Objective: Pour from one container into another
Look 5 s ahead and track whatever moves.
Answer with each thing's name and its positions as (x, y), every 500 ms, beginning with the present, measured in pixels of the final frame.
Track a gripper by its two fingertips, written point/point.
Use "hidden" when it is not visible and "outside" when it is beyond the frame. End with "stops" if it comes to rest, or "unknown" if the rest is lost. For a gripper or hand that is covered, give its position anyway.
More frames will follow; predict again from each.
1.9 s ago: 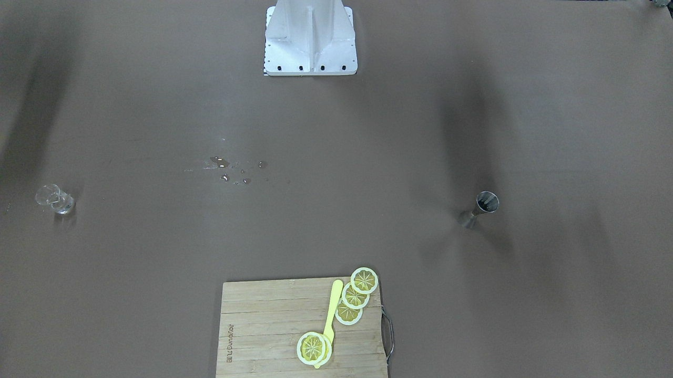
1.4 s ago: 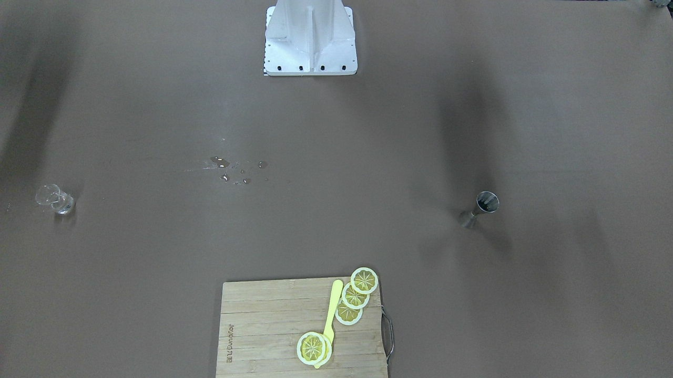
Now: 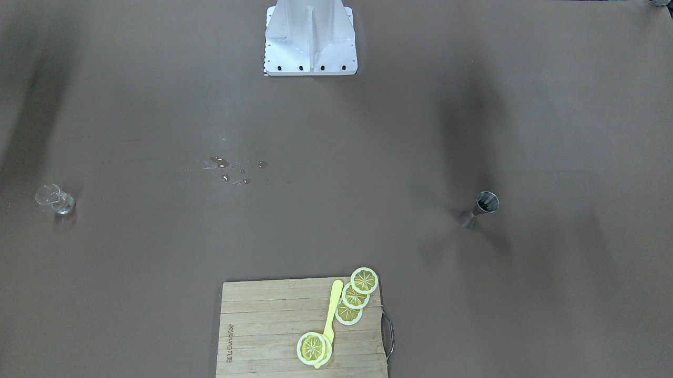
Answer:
robot's left gripper: outside outside outside outside outside outside (672, 154)/(627, 154) (586, 170)/(544, 174) (528, 165)/(488, 172) (510, 162)/(472, 171) (511, 171)/(475, 181)

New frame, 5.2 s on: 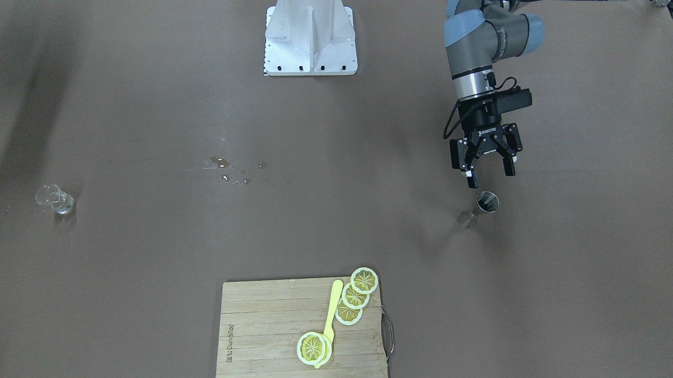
robot's left gripper: (510, 177)/(475, 189) (503, 184)/(470, 196) (500, 190)/(468, 202) (496, 199)/(463, 212) (492, 204)/(460, 217) (494, 204)/(463, 217) (492, 205)/(463, 217) (492, 206)/(463, 218) (492, 208)/(464, 219) (492, 211)/(469, 221) (493, 213)/(473, 222)

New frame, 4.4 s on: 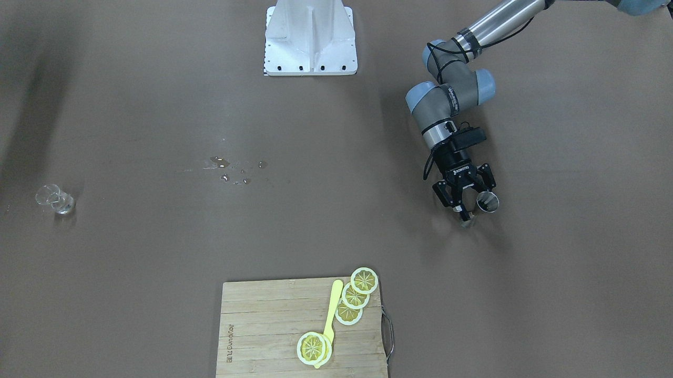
steel jigger: (477, 210) (479, 210) (480, 211) (478, 207) (474, 200) (469, 193) (457, 186) (443, 179) (416, 172) (388, 164) (351, 163)
robot's left gripper: (492, 210)/(468, 220) (493, 213)/(472, 222) (488, 219)/(479, 223) (485, 220)/(478, 223) (482, 216)/(474, 219) (474, 206)/(466, 209) (460, 196)/(452, 198) (440, 190)/(431, 191) (420, 187)/(411, 187) (384, 176)/(375, 173) (338, 176)/(332, 171)
robot's right gripper: outside outside outside outside outside outside outside outside outside outside (26, 153)/outside

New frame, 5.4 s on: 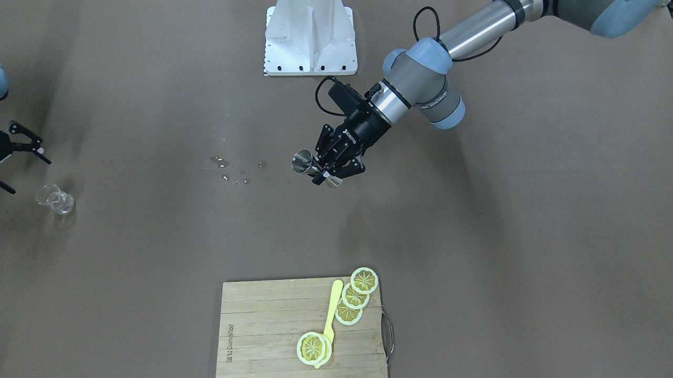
steel jigger: (317, 170) (294, 171) (272, 172) (259, 169) (253, 162) (250, 158) (248, 156) (245, 154) (236, 153) (231, 153) (230, 155)
small clear glass cup: (56, 200) (56, 200) (56, 200) (56, 199) (56, 198) (62, 196) (71, 193) (85, 188) (123, 172) (151, 155) (170, 137)
robot's left gripper: (314, 184)/(310, 177) (290, 186)/(288, 178) (265, 185)/(265, 177) (252, 179)/(252, 171) (246, 174)/(245, 166) (244, 169)/(243, 161) (243, 167)/(242, 159) (239, 165)/(237, 157) (229, 162)/(228, 154) stops
robot's right gripper: (48, 163)/(16, 190) (70, 170)/(39, 196) (74, 184)/(43, 210) (76, 190)/(49, 213) (76, 192)/(52, 212) (74, 195)/(57, 209) (76, 192)/(60, 207) (102, 187)/(88, 205) (137, 175)/(124, 195) (168, 143)/(157, 163) (180, 122)/(171, 141)

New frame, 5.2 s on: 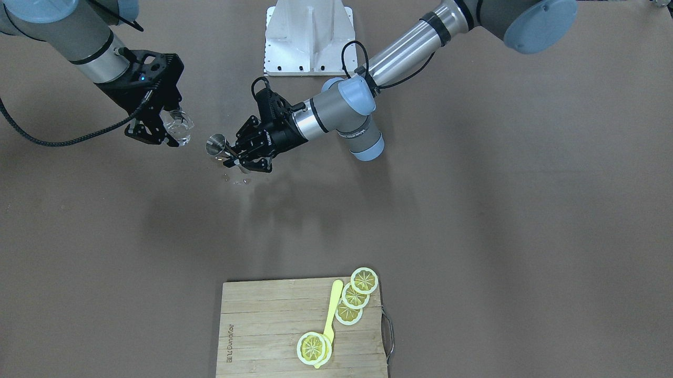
small clear glass cup: (178, 129) (184, 133) (189, 135) (192, 135) (192, 134) (192, 134) (193, 132) (195, 130) (195, 129) stops

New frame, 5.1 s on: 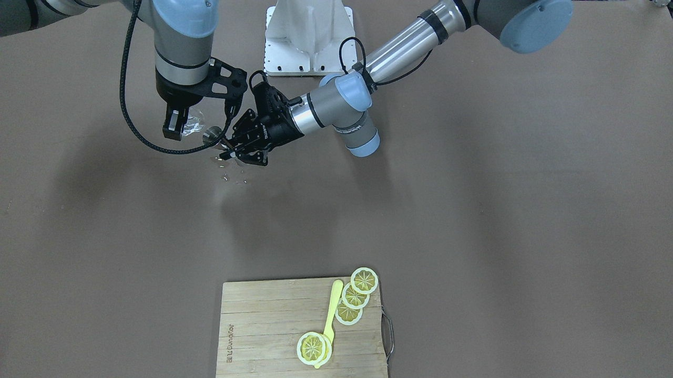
steel jigger: (225, 147) (225, 147) (225, 146) (225, 146) (225, 146) (225, 146) (224, 143) (222, 139) (231, 136) (259, 135) (280, 134)
small clear glass cup: (192, 125) (193, 127) (194, 129) (195, 130) (195, 130) (195, 130) (192, 130) (189, 129) (169, 127) (130, 130) (104, 133)
robot's left gripper: (221, 157)/(220, 150) (221, 157)/(220, 149) (221, 156)/(220, 149) (220, 156)/(219, 148) (220, 155)/(219, 148) (220, 155)/(219, 148) (219, 155)/(218, 147) (216, 149)/(216, 142) (225, 146)/(224, 139) (250, 148)/(248, 141) (286, 143)/(284, 135)
robot's right gripper: (181, 118)/(176, 137) (180, 119)/(175, 138) (180, 123)/(176, 142) (182, 125)/(178, 144) (181, 126)/(177, 145) (180, 125)/(177, 144) (181, 124)/(178, 143) (179, 126)/(175, 145) (164, 124)/(157, 144) (136, 126)/(127, 146) (100, 134)/(88, 153)

